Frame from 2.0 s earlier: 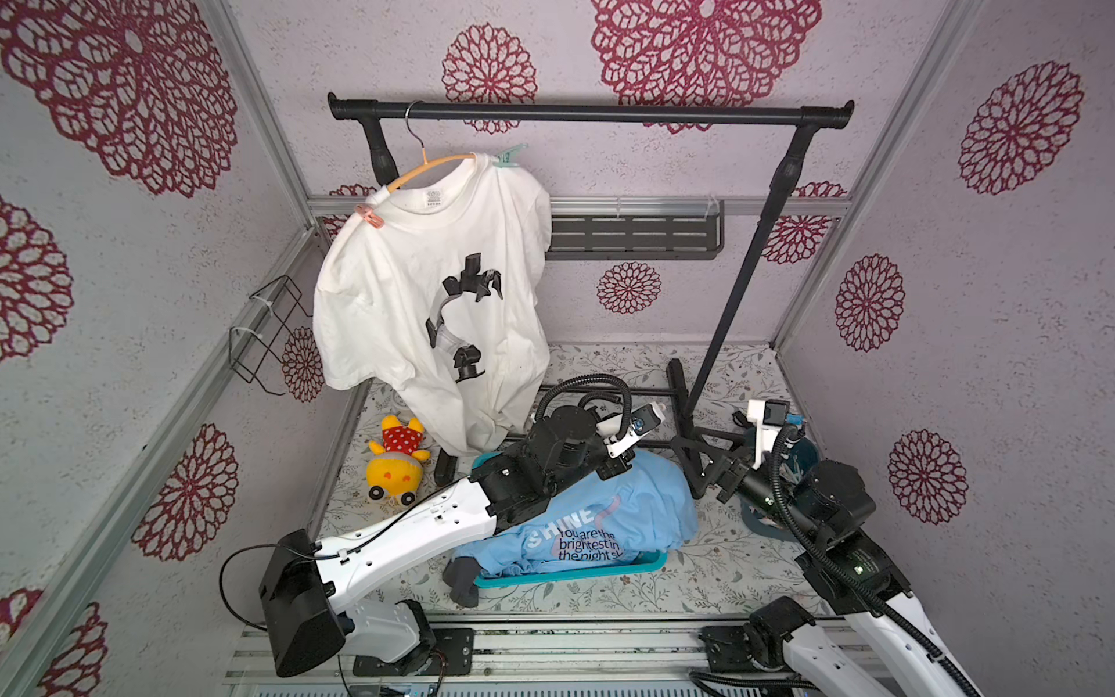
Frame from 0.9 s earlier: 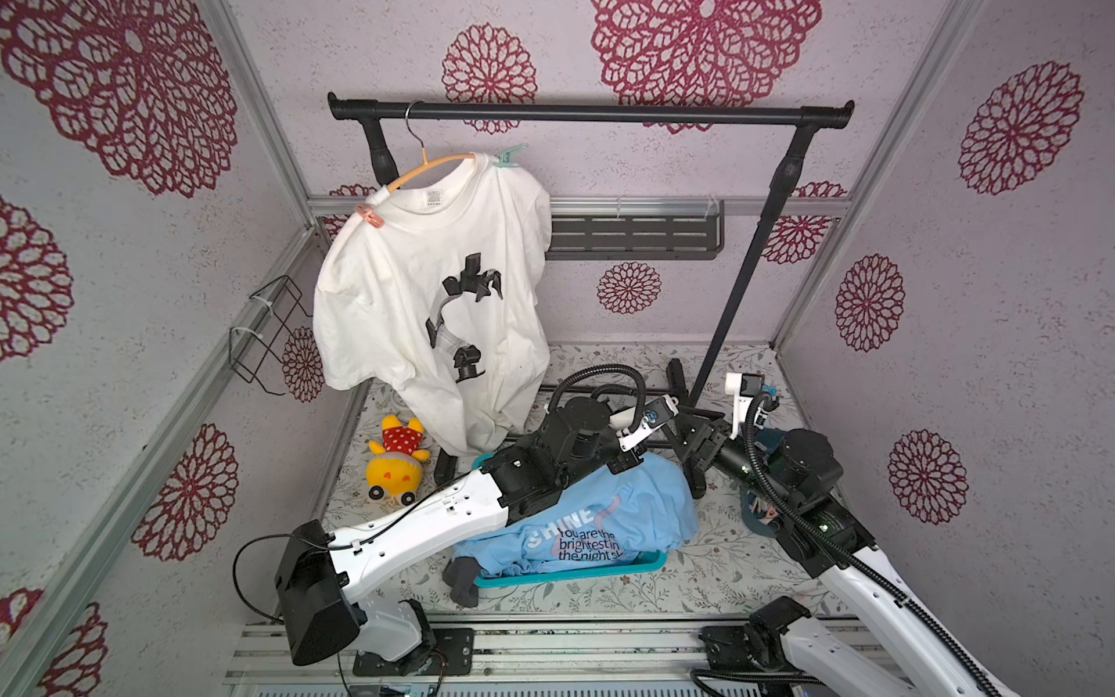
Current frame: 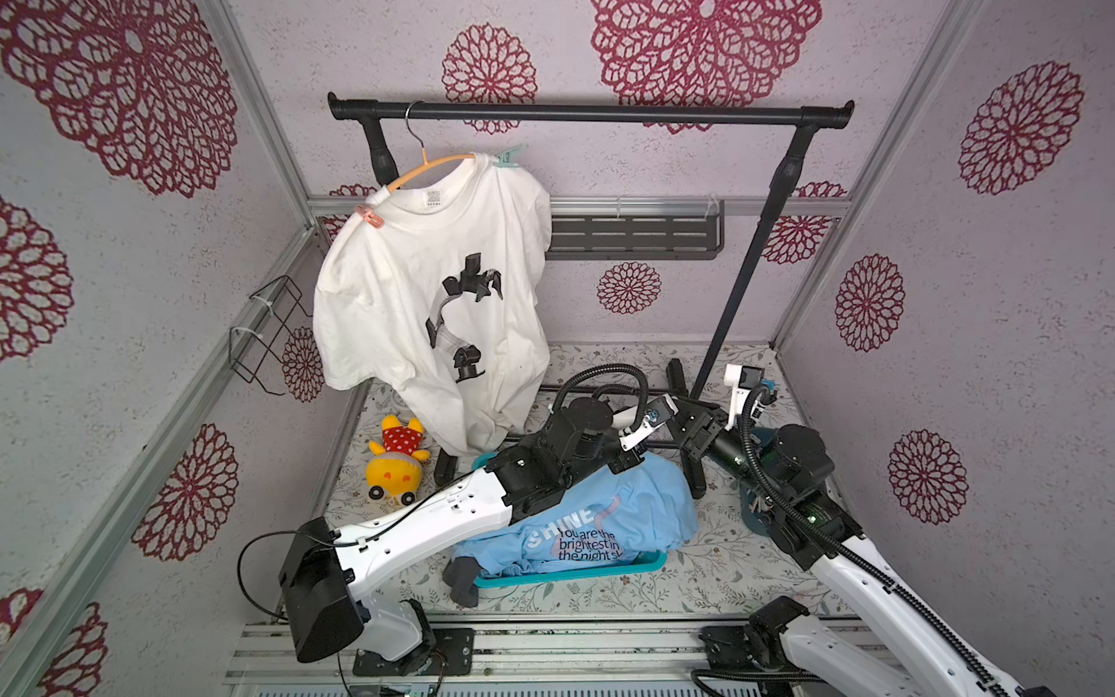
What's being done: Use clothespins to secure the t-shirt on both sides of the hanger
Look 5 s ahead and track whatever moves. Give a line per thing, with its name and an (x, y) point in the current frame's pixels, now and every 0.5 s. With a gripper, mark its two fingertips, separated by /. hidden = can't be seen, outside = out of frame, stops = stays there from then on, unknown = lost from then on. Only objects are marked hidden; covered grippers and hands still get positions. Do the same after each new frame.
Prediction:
orange hanger: hidden hidden hidden (564, 457) (564, 457) (564, 457) (566, 457) (568, 446) (596, 433) (615, 437) (621, 445)
peach clothespin: hidden hidden (664, 411) (657, 413) (659, 410) (657, 411) (652, 409) (643, 399) (634, 373) (596, 386) (570, 407)
pale gray clothespin: hidden hidden hidden (629, 446) (629, 446) (629, 446) (631, 446) (636, 443) (672, 460) (688, 483) (692, 497)
robot's left gripper: (646, 411)/(651, 419) (644, 412)/(649, 419) (628, 410)/(647, 440) (526, 424)/(550, 451) (472, 472)/(489, 488) (484, 489)/(495, 499) (487, 494)/(490, 496) (483, 473)/(486, 475) (510, 439)/(512, 443) (531, 420)/(531, 424) (539, 419)/(540, 422)
robot's right gripper: (656, 399)/(665, 397) (657, 397)/(663, 397) (675, 398)/(680, 399) (666, 399)/(670, 400) (672, 394)/(676, 395) (666, 397)/(670, 397) (661, 396)/(665, 396) (650, 383)/(654, 381) (644, 355)/(647, 351) (594, 362)/(597, 359) (561, 389)/(564, 385)

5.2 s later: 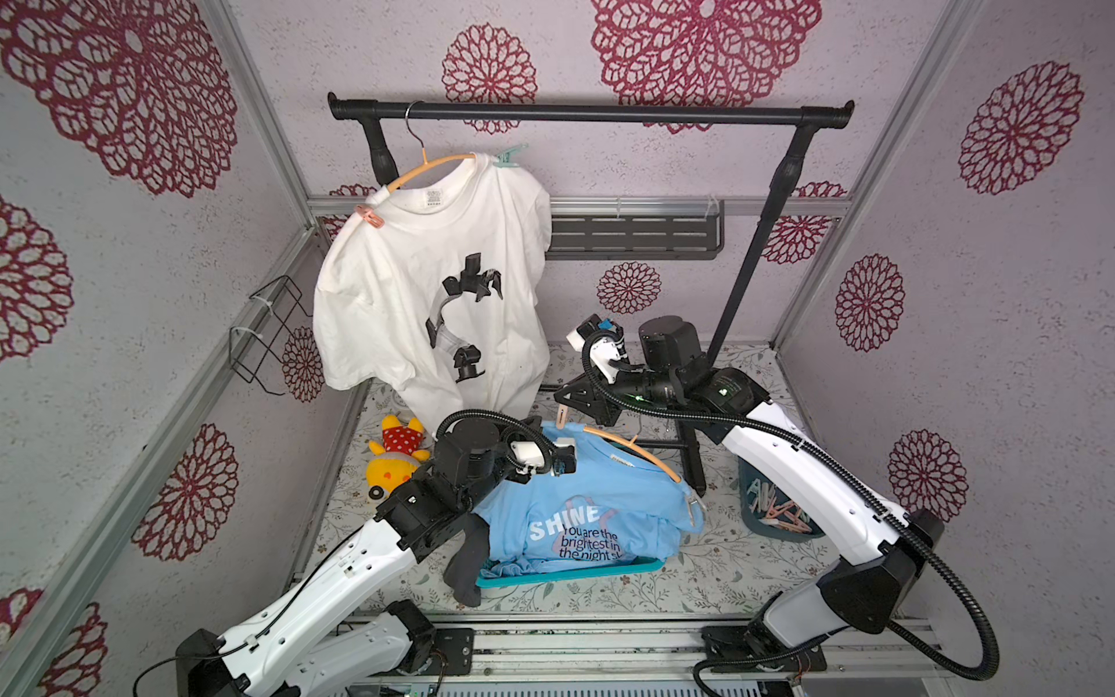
pale gray clothespin: (693, 502) (693, 502) (692, 505) (691, 506) (688, 506) (685, 503) (681, 499) (679, 497) (684, 490) (686, 483) (685, 479)
robot's left gripper: (539, 420)/(540, 424) (539, 421)/(540, 425) (534, 426)/(534, 430) (532, 430)/(533, 434) (528, 433)/(529, 437) (527, 435)/(529, 438) (527, 437)/(528, 441) (527, 439)/(528, 443) (530, 428)/(531, 432) (528, 418)/(529, 422) (528, 415)/(529, 419)
robot's right gripper: (556, 396)/(559, 393) (556, 402)/(558, 398) (552, 410)/(555, 406) (547, 413)/(550, 409) (544, 417)/(547, 413) (546, 420)/(549, 416) (543, 421)/(545, 417) (544, 427)/(547, 423) (544, 422)/(552, 414) (548, 418)/(567, 403) (557, 420)/(579, 403)

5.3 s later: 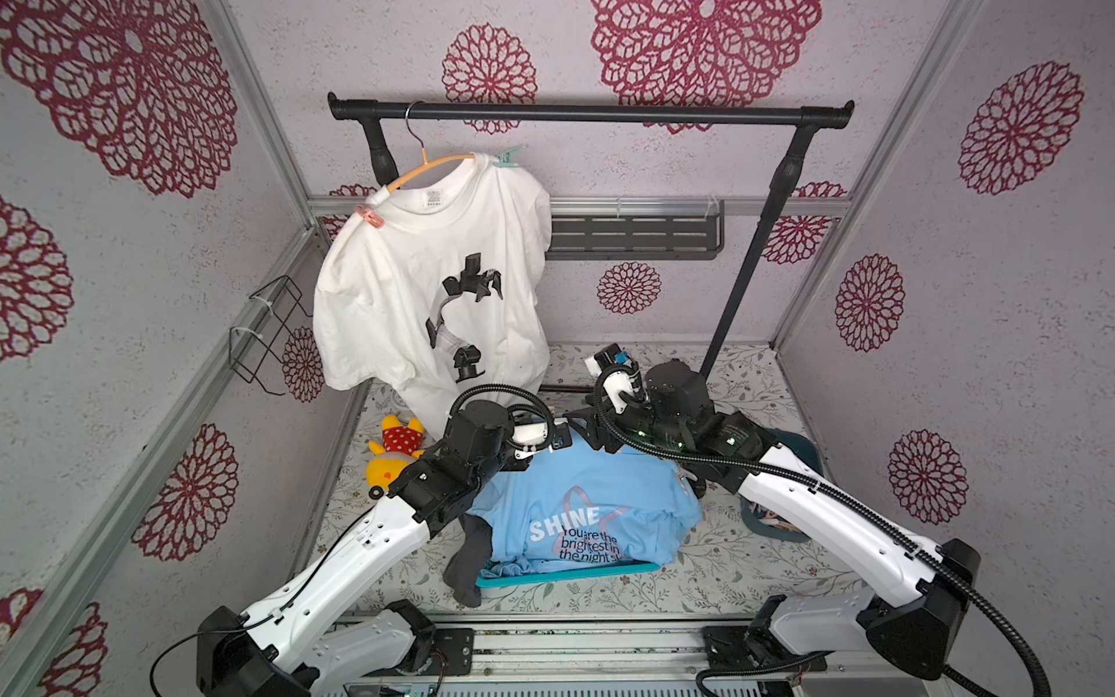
peach clothespin: (561, 420) (561, 420) (561, 420) (561, 420) (563, 416) (564, 432) (563, 456) (557, 470) (554, 469) (544, 464) (528, 462)
pale gray clothespin: (685, 476) (685, 476) (685, 476) (685, 476) (686, 469) hidden hidden hidden hidden (714, 460) (717, 449)
robot's left gripper: (526, 415)/(527, 418) (525, 414)/(526, 418) (524, 416)/(525, 420) (525, 418)/(526, 422) (528, 415)/(529, 420) (529, 416)/(539, 447) (531, 443)/(540, 478) (534, 449)/(542, 470) (537, 461)/(539, 467) (530, 463)/(533, 469) (513, 462)/(516, 468)
robot's right gripper: (565, 417)/(586, 400) (600, 390)/(627, 377) (644, 399)/(675, 393) (633, 392)/(656, 389) (639, 386)/(641, 385) (657, 387)/(659, 386) (655, 401)/(657, 400) (648, 405)/(649, 404) (644, 394)/(646, 393) (654, 384)/(674, 363) (704, 379)/(734, 354)

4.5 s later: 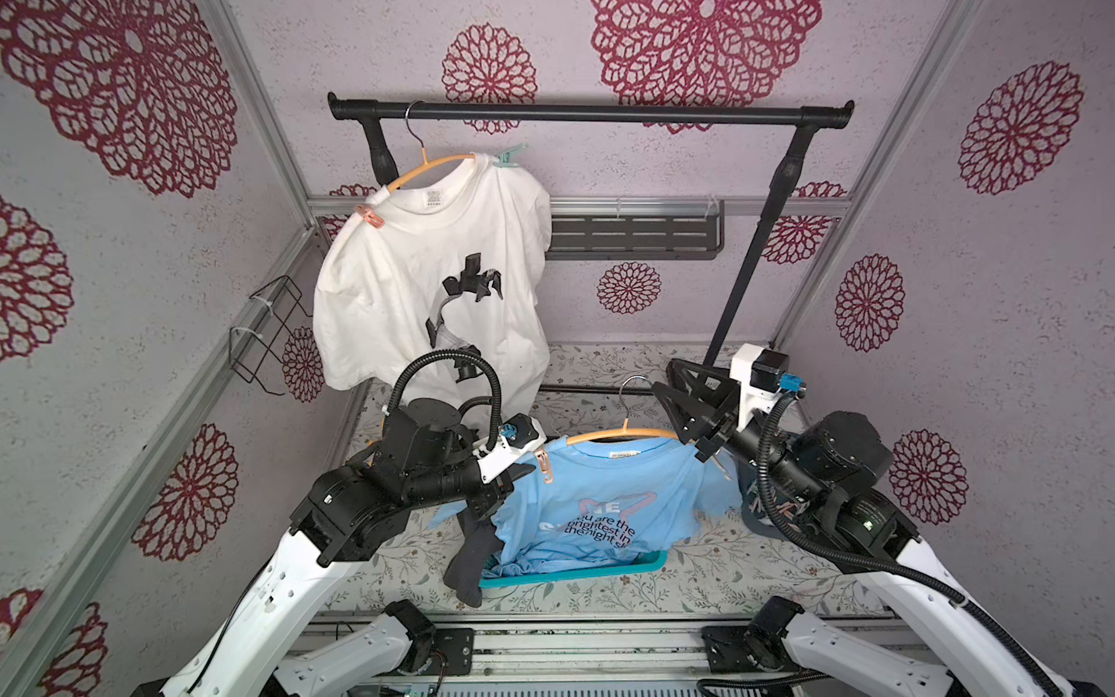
light blue t-shirt: (591, 504) (594, 497) (596, 485) (582, 448) (576, 424) (572, 404) (570, 380) (563, 340) (536, 290) (527, 277) (521, 277)
orange hanger: (618, 436) (615, 426) (620, 403) (605, 339) (591, 310) (577, 287) (571, 268) (559, 235) (520, 180) (514, 167) (505, 164)
peach clothespin: (544, 464) (528, 462) (517, 445) (505, 396) (495, 371) (486, 351) (496, 331) (503, 296) (479, 250) (480, 228) (476, 224)
pale gray clothespin: (714, 460) (717, 449) (736, 421) (724, 347) (708, 302) (694, 262) (673, 243) (645, 210) (600, 151) (587, 137) (575, 136)
robot's left gripper: (530, 463)/(533, 469) (513, 462)/(516, 468) (508, 443)/(511, 449) (495, 399)/(500, 405) (486, 372)/(492, 377) (480, 369)/(485, 374) (476, 366)/(482, 370) (488, 320)/(494, 322) (457, 272)/(464, 274) (458, 256)/(464, 257) (448, 245)/(454, 247)
robot's right gripper: (654, 384)/(674, 363) (703, 379)/(734, 354) (789, 388)/(833, 372) (758, 463)/(806, 437) (635, 492)/(667, 457) (575, 523)/(598, 479) (572, 461)/(574, 460) (586, 365)/(588, 364) (571, 338)/(573, 337) (560, 339)/(562, 338) (546, 333)/(547, 332)

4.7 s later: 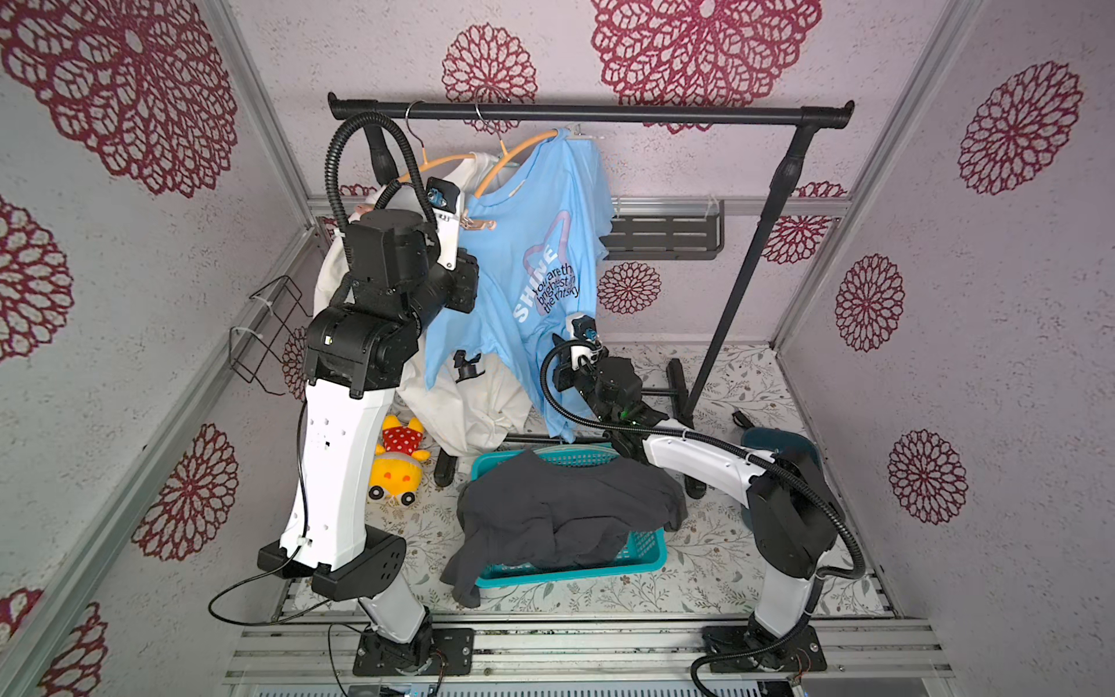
light blue t-shirt: (526, 275) (519, 277) (513, 279) (515, 284) (509, 284) (502, 287) (501, 288) stops
peach clothespin: (479, 225) (474, 224) (470, 223) hidden (469, 225) (460, 224) (458, 223) stops
pale gray clothespin: (580, 132) (572, 137) (564, 142) (563, 152) (558, 155) (560, 156) (561, 157) stops
robot's left gripper: (454, 252)/(461, 254) (447, 243)/(454, 245) (442, 250)/(449, 252) (415, 252)/(470, 271) (409, 319)/(472, 332) (472, 405)/(519, 408) (504, 392)/(537, 393) (484, 361)/(514, 360) (451, 358)/(486, 356) (444, 380)/(478, 378) (471, 405)/(509, 410)
robot's right gripper: (555, 335)/(557, 334) (544, 334)/(546, 334) (536, 358)/(552, 350) (561, 355)/(595, 345) (580, 353)/(606, 349) (596, 376)/(624, 370) (632, 419)/(662, 413) (645, 428)/(676, 421) (644, 433)/(676, 426) (632, 429)/(664, 422) (591, 422)/(616, 415)

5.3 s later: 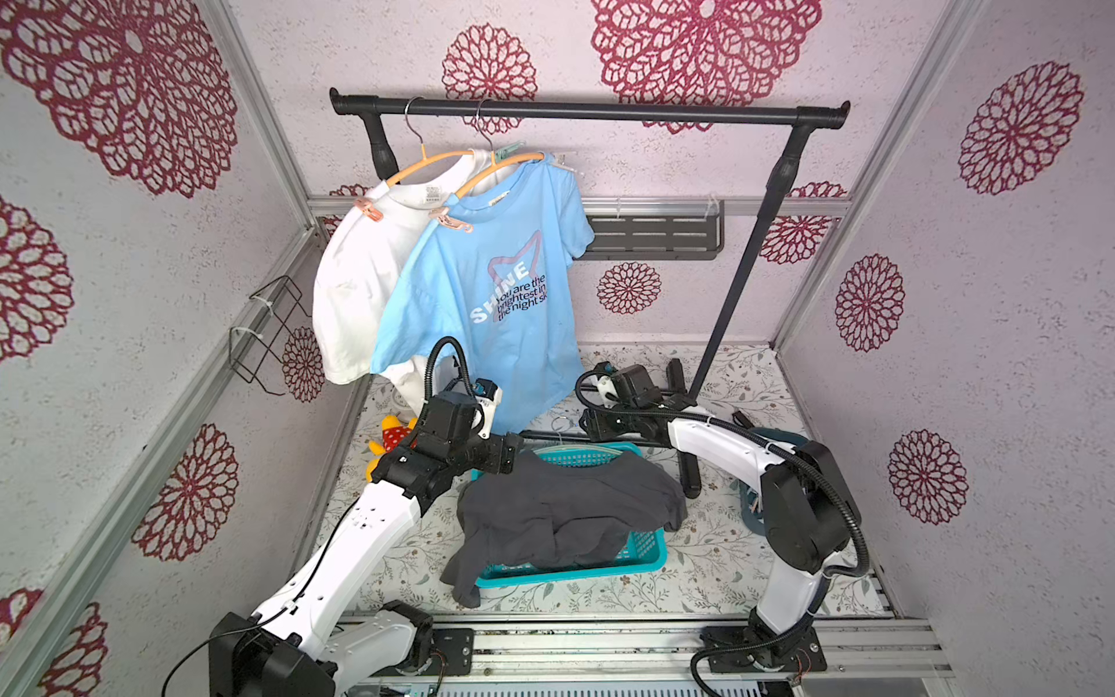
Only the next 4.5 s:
robot's left gripper: (486, 434)/(522, 443) (489, 436)/(524, 445) (495, 440)/(529, 449) (502, 447)/(534, 455) stops
robot's right gripper: (581, 423)/(605, 416) (634, 421)/(664, 418) (782, 442)/(811, 459) (763, 427)/(793, 434) (759, 451)/(777, 444) (777, 472)/(794, 465) (771, 462)/(785, 455) stops

